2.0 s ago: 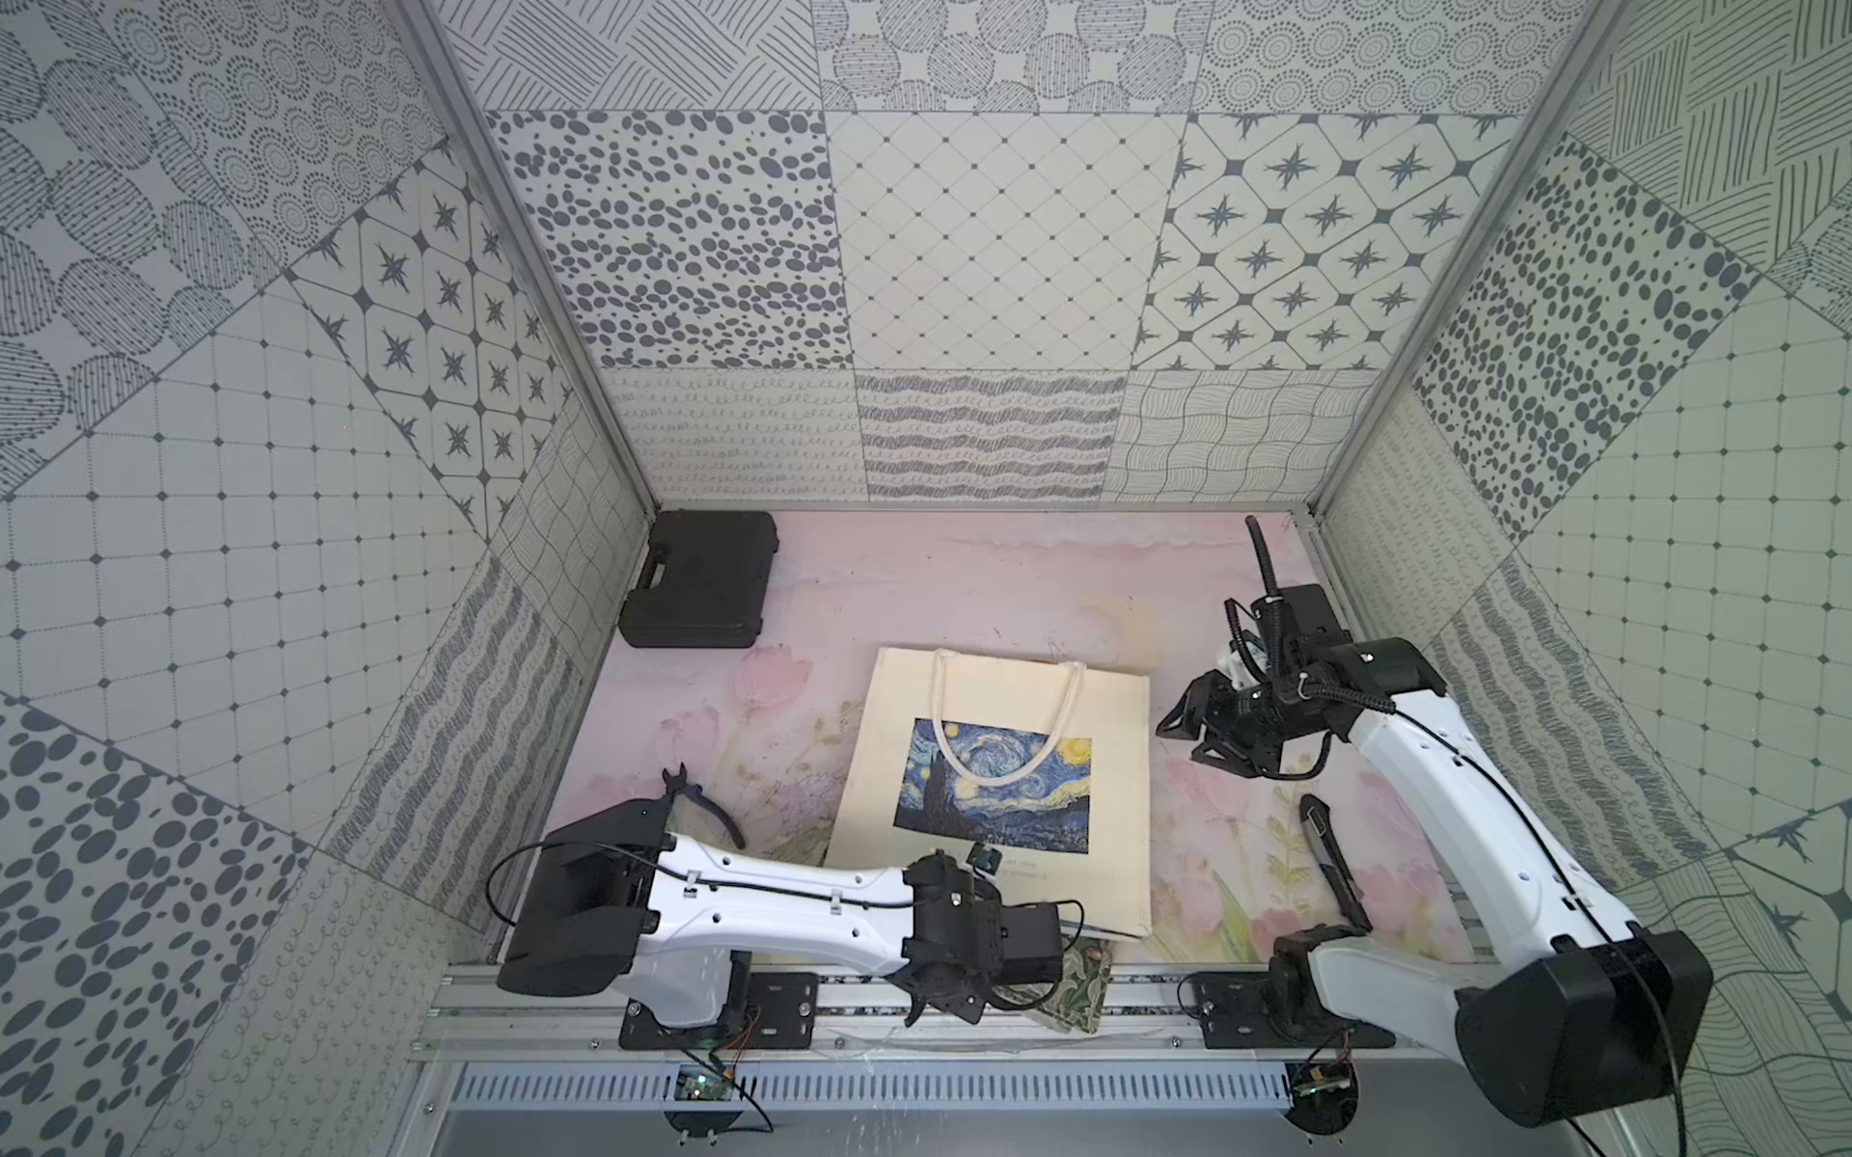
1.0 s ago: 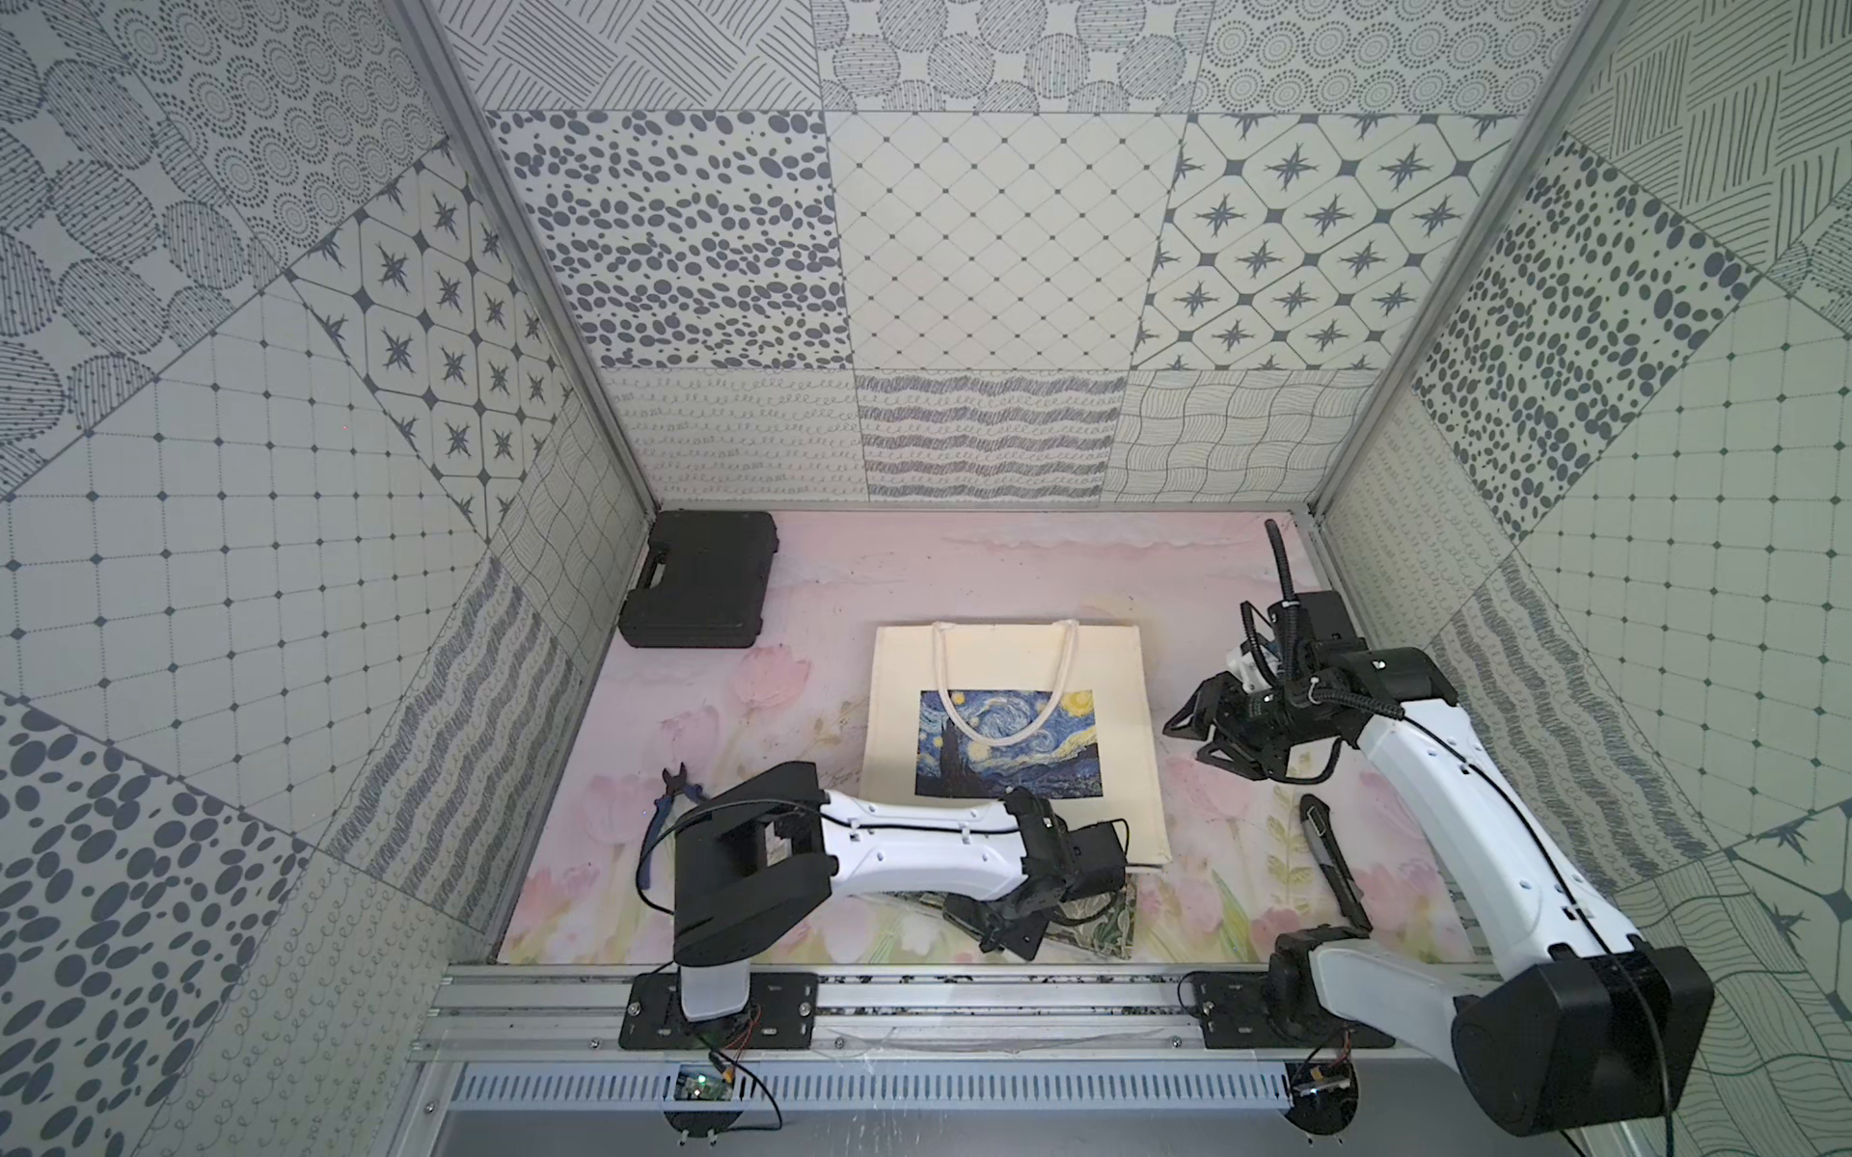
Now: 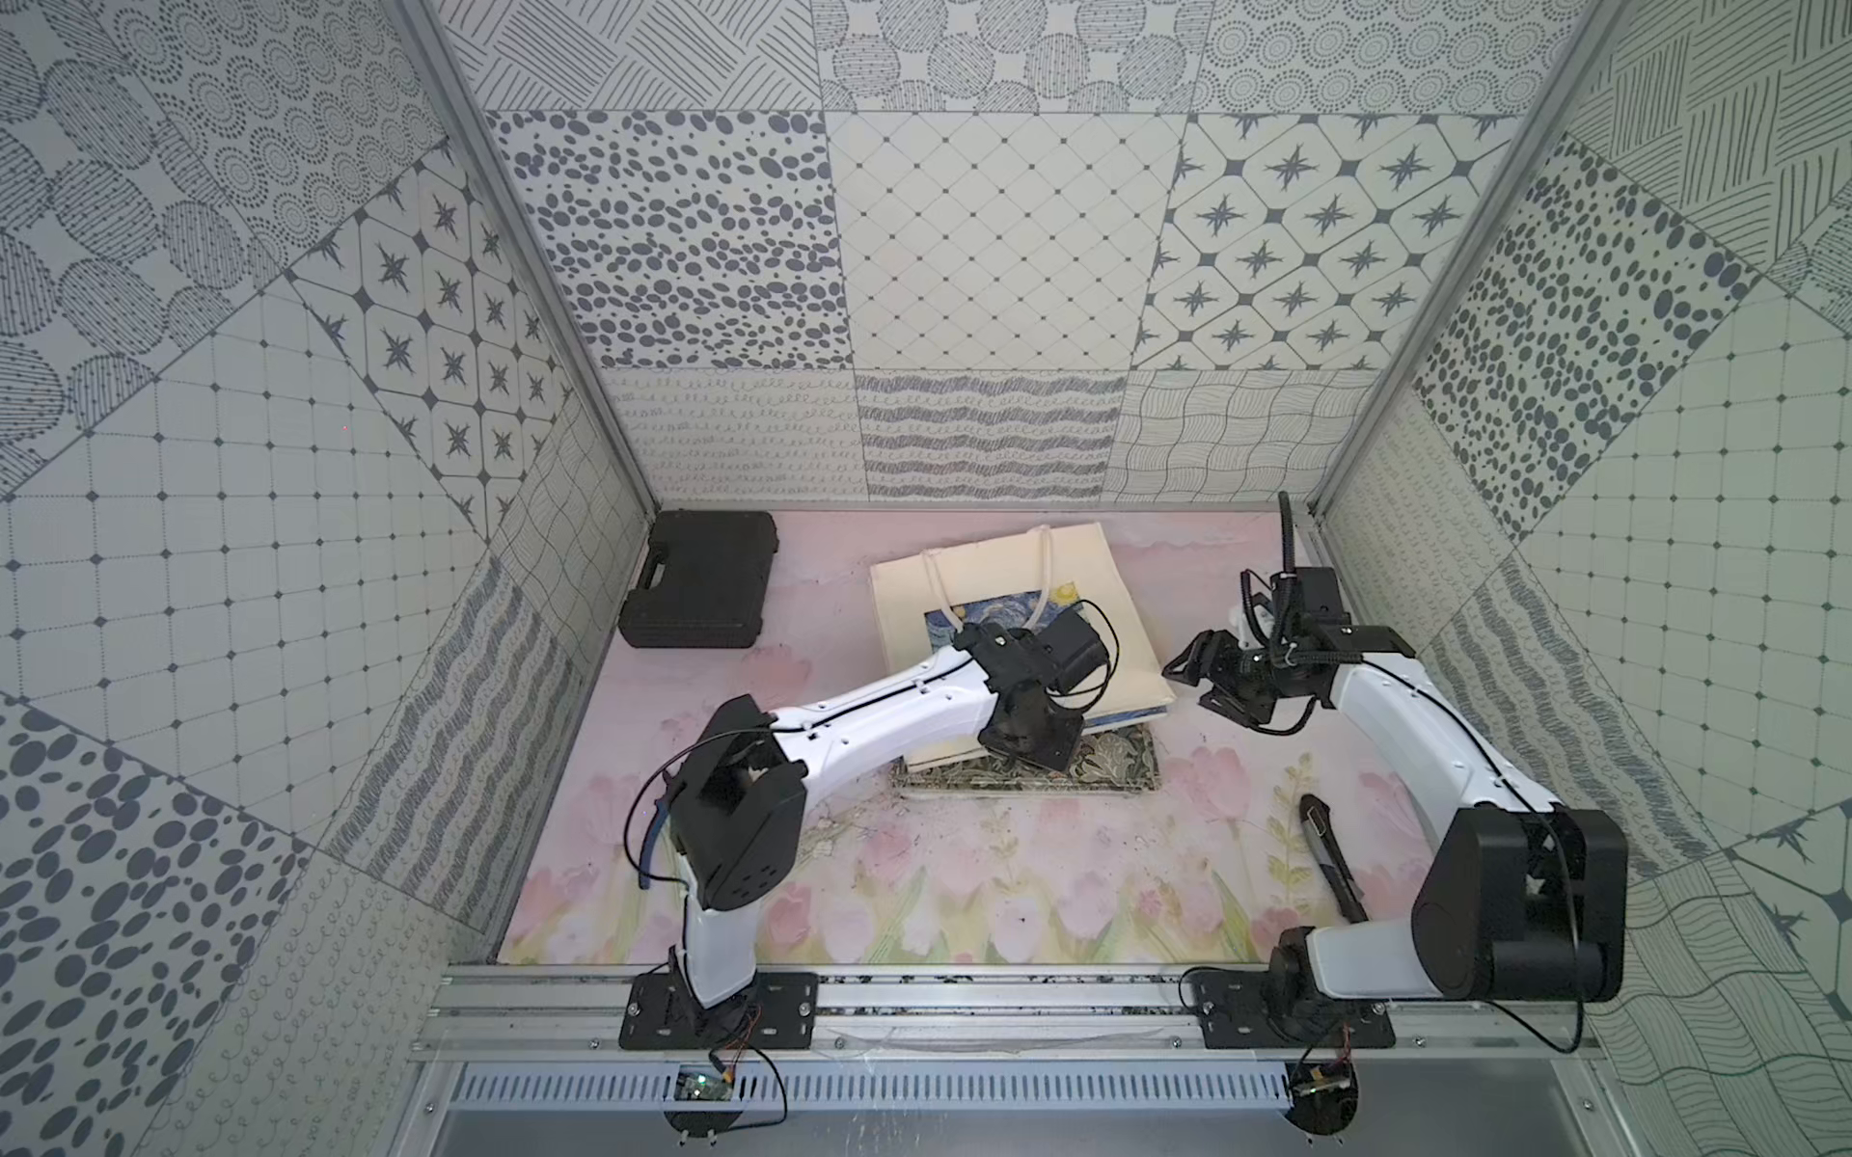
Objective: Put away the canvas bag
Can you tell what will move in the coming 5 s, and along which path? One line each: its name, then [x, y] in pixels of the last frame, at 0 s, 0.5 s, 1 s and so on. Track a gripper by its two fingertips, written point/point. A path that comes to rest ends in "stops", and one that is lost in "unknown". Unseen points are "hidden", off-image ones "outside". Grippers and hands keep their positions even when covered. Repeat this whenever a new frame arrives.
cream canvas bag with Starry Night print: [1019, 642] [1019, 642] [1019, 642] [1019, 638] [997, 635] [969, 634] [953, 612] [945, 578] [938, 546] [926, 521] [929, 570]
floral canvas bag with green handles: [1022, 700] [1022, 700] [1022, 700] [1022, 700] [999, 703] [972, 707] stops
robot's left gripper: [1043, 757]/[1049, 759] [889, 656]/[918, 648] [888, 635]/[911, 627] [898, 638]/[918, 631] [902, 637]/[920, 629] [903, 639]/[922, 631] [907, 637]/[925, 629] [875, 574]/[903, 566] [853, 578]/[882, 570] [838, 583]/[868, 575] [830, 589]/[860, 581]
robot's right gripper: [1166, 672]/[1199, 699] [1164, 651]/[1192, 681] [1133, 645]/[1156, 675] [1127, 633]/[1142, 659] [1102, 615]/[1115, 638] [1063, 624]/[1070, 643] [1029, 633]/[1030, 634] [1014, 541]/[1014, 543] [995, 487]/[995, 489] [952, 447]/[952, 449] [975, 551]/[976, 553]

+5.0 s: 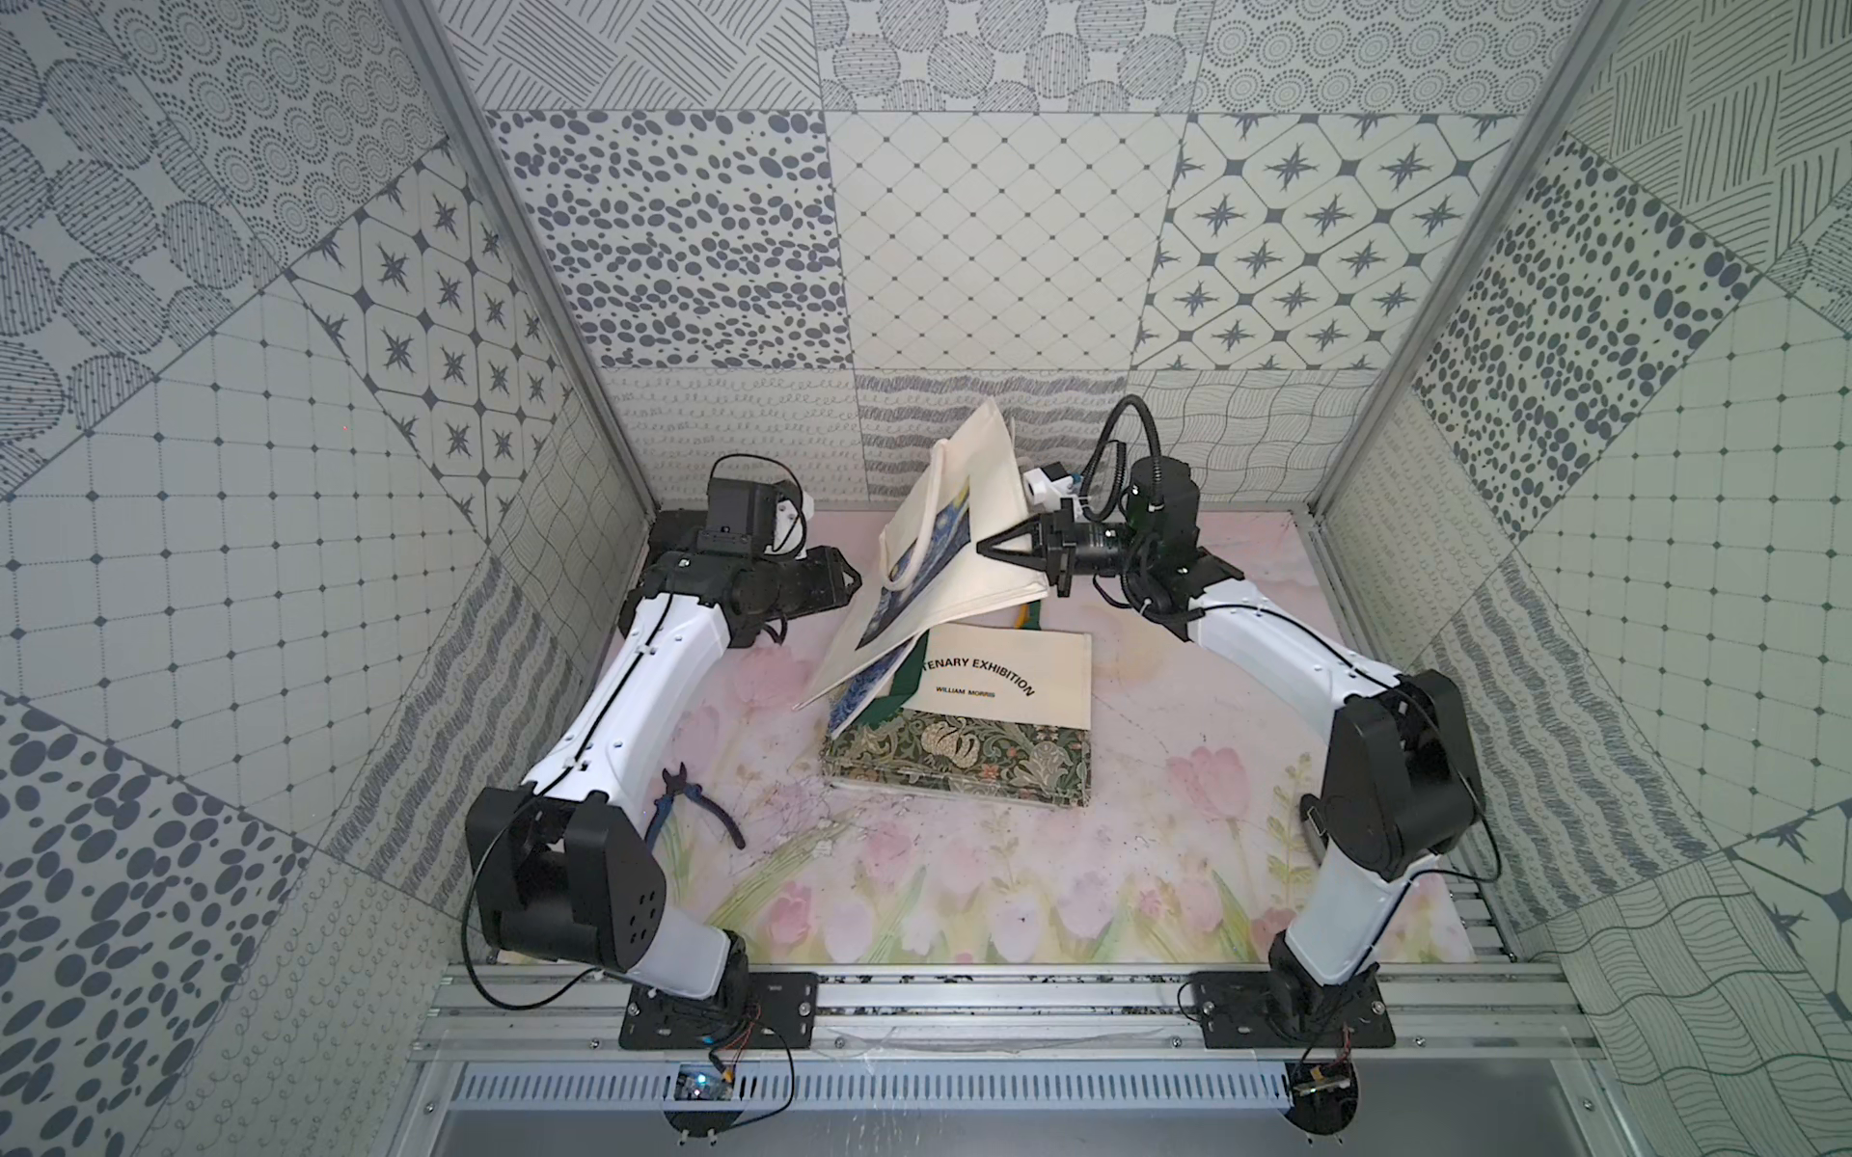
cream canvas bag with Starry Night print: [929, 570] [961, 642] [991, 710] [1010, 726] [1010, 724] [1009, 713] [1007, 702] [998, 691] [972, 671] [972, 683] [972, 686]
robot's left gripper: [830, 589]/[860, 581] [829, 592]/[859, 584] [830, 605]/[863, 596] [858, 702]/[891, 685] [879, 708]/[911, 689] [916, 677]/[917, 676] [900, 641]/[907, 638] [895, 639]/[895, 638] [872, 607]/[873, 607] [851, 624]/[875, 616] [845, 605]/[846, 604]
robot's right gripper: [975, 551]/[976, 553] [1025, 644]/[1025, 646] [1087, 752]/[1116, 772] [1130, 780]/[1132, 782] [1126, 783]/[1128, 785] [1124, 782]/[1126, 784] [1122, 756]/[1124, 758] [1117, 754]/[1120, 756] [1077, 735]/[1079, 737] [1069, 733]/[1097, 752] [1099, 672]/[1099, 672]

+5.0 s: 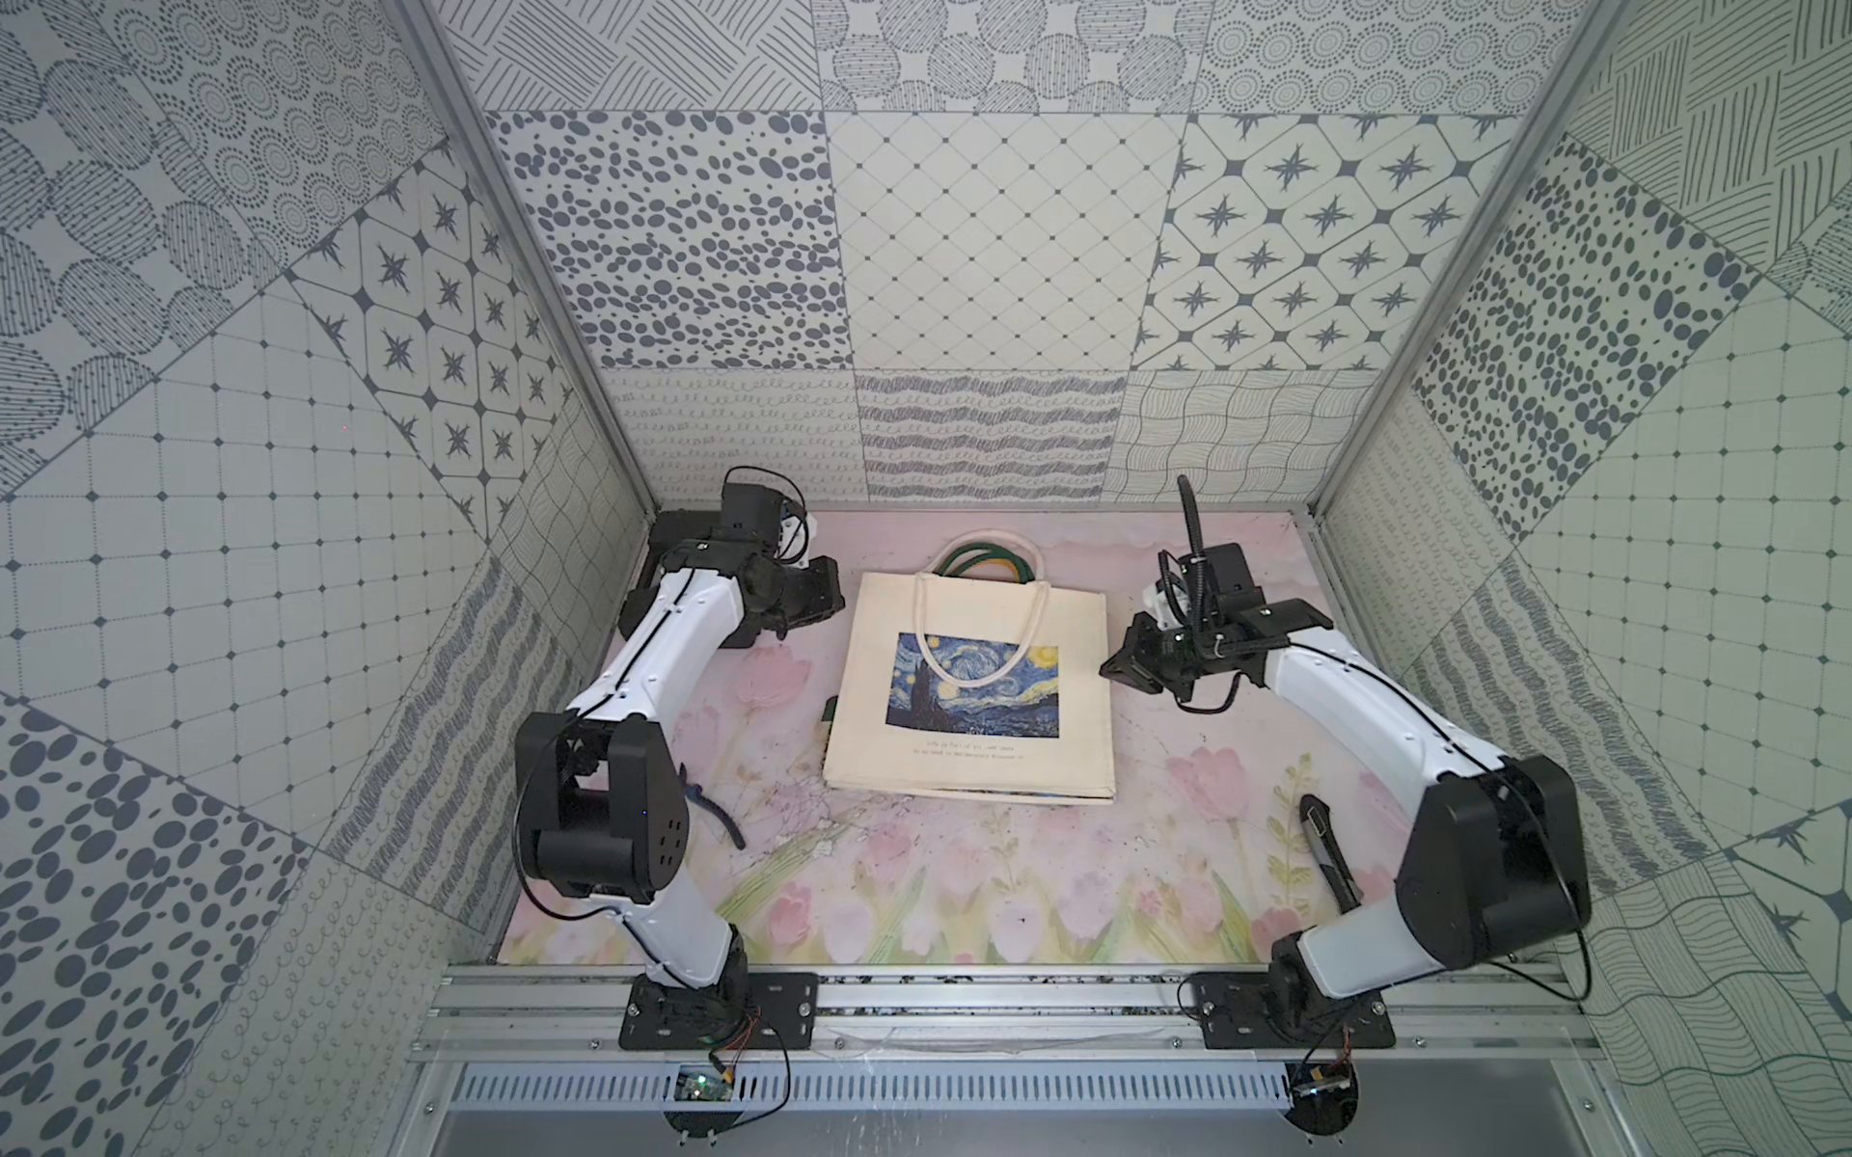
robot's left gripper: [845, 605]/[846, 604] [888, 661]/[888, 661] [890, 657]/[891, 657] [918, 619]/[919, 619] [978, 598]/[979, 598] [942, 620]/[943, 619] [876, 624]/[886, 617] [787, 659]/[848, 653] [747, 666]/[812, 662] [722, 690]/[791, 682] [733, 657]/[800, 652]
robot's right gripper: [1099, 672]/[1099, 672] [1029, 663]/[1029, 663] [989, 591]/[989, 591] [1019, 572]/[1019, 572] [1003, 608]/[1003, 608] [1048, 627]/[1048, 627] [1107, 615]/[1118, 628] [1196, 627]/[1265, 632] [1185, 672]/[1251, 676] [1178, 657]/[1243, 657] [1181, 653]/[1245, 655]

